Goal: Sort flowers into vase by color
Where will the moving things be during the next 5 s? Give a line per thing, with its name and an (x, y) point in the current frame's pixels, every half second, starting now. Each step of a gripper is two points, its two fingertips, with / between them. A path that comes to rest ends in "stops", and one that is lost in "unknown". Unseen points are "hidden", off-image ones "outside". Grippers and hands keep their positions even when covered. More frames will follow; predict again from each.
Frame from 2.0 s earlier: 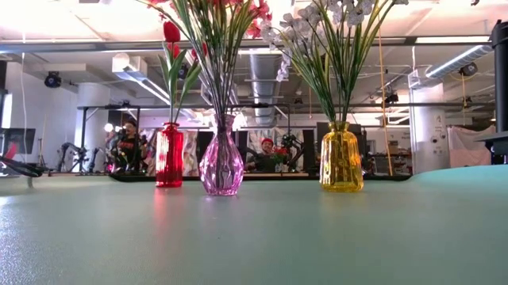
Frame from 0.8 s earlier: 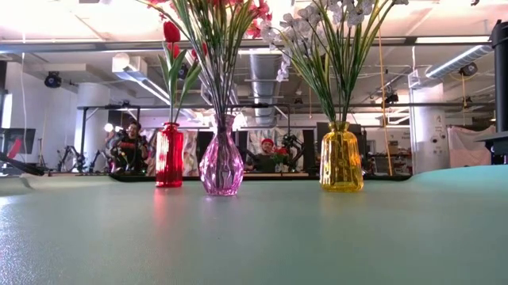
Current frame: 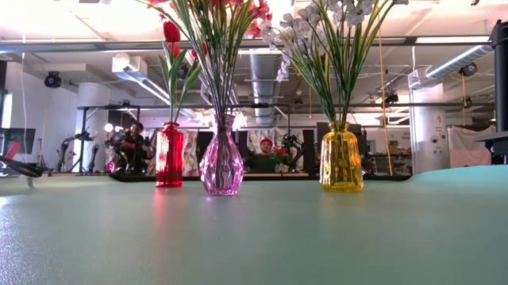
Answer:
robot's right gripper: outside outside outside outside outside outside outside outside outside/(324, 0) (322, 16)/(322, 16) (326, 28)/(326, 28)

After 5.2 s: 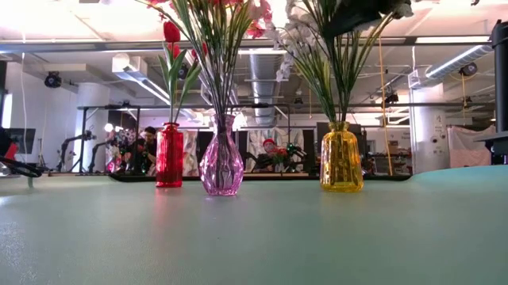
robot's right gripper: (327, 36)/(327, 36) (326, 48)/(326, 48) (325, 51)/(325, 51) (324, 54)/(324, 54) (324, 55)/(324, 55) (319, 51)/(326, 51) (314, 37)/(326, 39) (326, 28)/(340, 32) (344, 20)/(356, 30) (360, 31)/(371, 39) (391, 9)/(395, 25)

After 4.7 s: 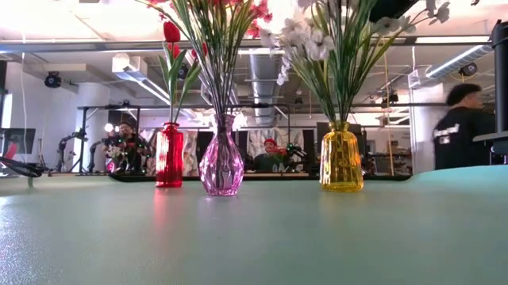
robot's left gripper: outside outside outside outside outside outside outside (93, 2)/outside (109, 14)/(108, 12) stops
robot's right gripper: (374, 25)/(381, 34) outside/(405, 15) outside outside outside outside outside outside outside outside/(358, 1) outside

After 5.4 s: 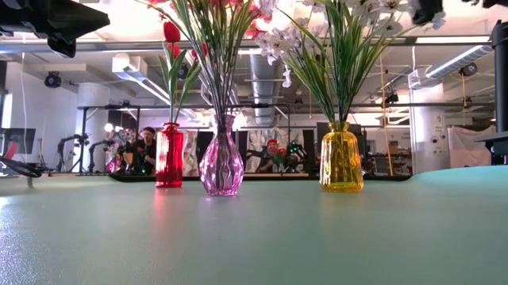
robot's left gripper: (108, 19)/(107, 17) (109, 26)/(108, 24) (112, 43)/(111, 41) (114, 70)/(113, 69) stops
robot's right gripper: outside outside outside/(414, 21) (425, 66)/(397, 84) stops

